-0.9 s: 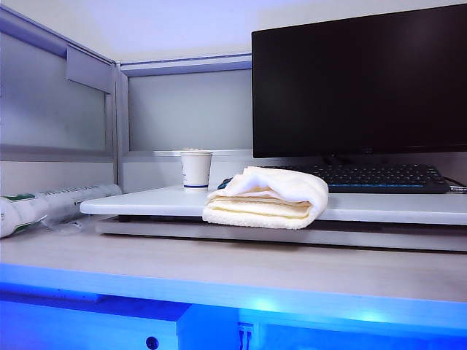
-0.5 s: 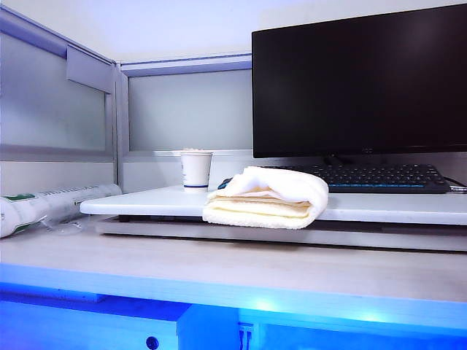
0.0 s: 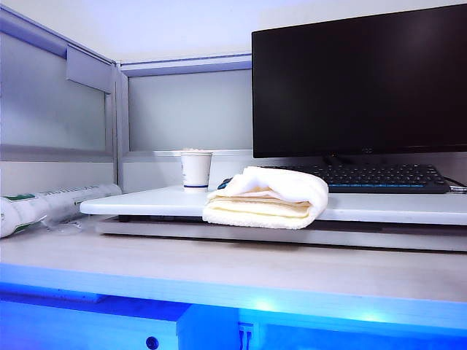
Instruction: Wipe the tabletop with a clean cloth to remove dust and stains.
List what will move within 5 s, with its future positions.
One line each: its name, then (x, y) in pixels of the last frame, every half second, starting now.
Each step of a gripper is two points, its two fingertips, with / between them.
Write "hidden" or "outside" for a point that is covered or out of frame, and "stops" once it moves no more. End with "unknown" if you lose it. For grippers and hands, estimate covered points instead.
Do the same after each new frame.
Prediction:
folded cream cloth: (267, 198) (267, 198) (267, 198) (267, 198) (267, 198) (264, 196) (267, 193) (273, 192) (405, 187) (375, 187) (254, 191)
robot's right gripper: outside outside outside (339, 52)/(385, 90) (294, 140)/(335, 167) (270, 183)/(311, 204) (289, 195)/(313, 205) (314, 206)/(318, 207) (441, 206)/(445, 207) outside (276, 203)/(279, 203)

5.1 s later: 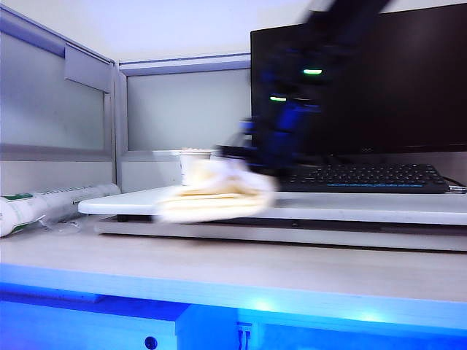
folded cream cloth: (217, 192) (259, 193) (416, 187) (454, 192) (407, 189) (288, 189) (218, 192) (201, 194) stops
robot's right gripper: (246, 200)/(249, 200) (294, 203)/(297, 203) outside outside (455, 194)/(459, 194) (299, 195)/(302, 195) (233, 193)/(236, 193) (225, 135)/(265, 144) outside outside outside

